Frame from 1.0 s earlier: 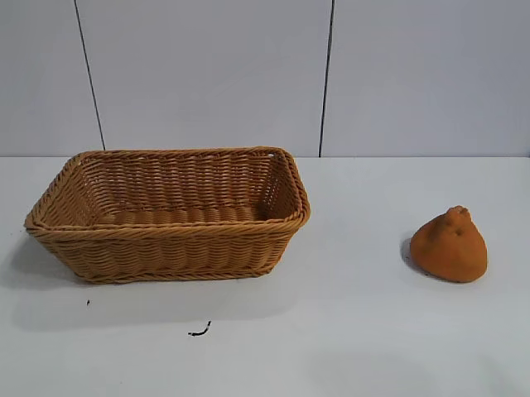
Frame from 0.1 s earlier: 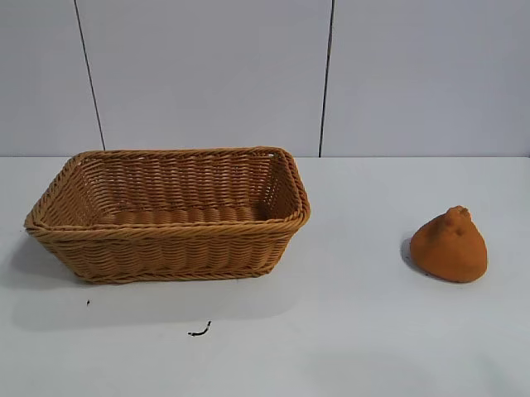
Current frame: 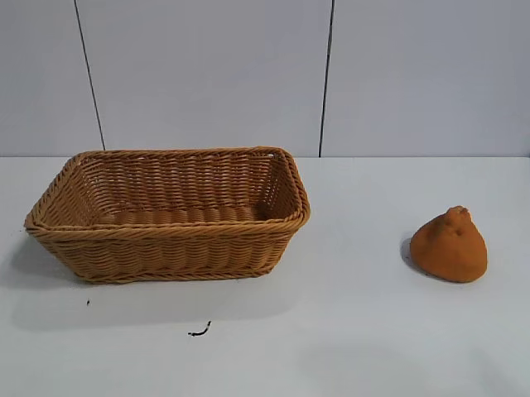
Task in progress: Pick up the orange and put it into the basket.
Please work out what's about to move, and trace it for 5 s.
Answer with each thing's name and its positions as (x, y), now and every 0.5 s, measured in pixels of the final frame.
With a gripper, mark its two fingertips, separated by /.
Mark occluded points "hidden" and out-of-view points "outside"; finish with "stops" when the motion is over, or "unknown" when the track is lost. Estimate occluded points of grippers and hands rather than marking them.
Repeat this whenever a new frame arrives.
orange with knobbed top: (449, 246) (449, 246) (449, 246) (449, 246) (453, 235) (438, 175) (390, 76) (257, 89) (190, 169) (193, 197) (195, 218)
black robot gripper: outside outside (493, 67)/(528, 74) (436, 190)/(517, 196) (436, 237)/(493, 233) (432, 179)/(464, 163) (385, 81)/(417, 64) (253, 95)/(282, 79) (186, 164)/(219, 151) (186, 147)/(242, 138) (218, 127)/(291, 122)

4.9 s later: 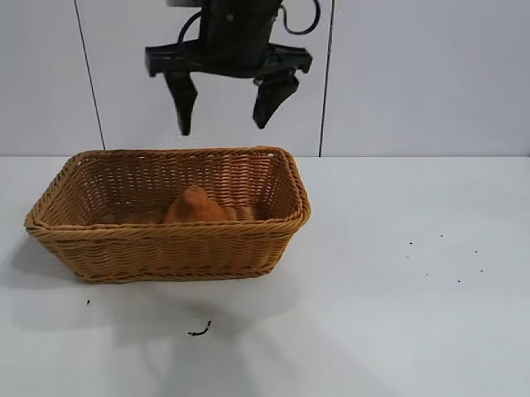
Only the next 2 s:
black robot gripper: (185, 135)/(260, 128) (322, 104)/(391, 103) (410, 107)/(481, 110) outside outside

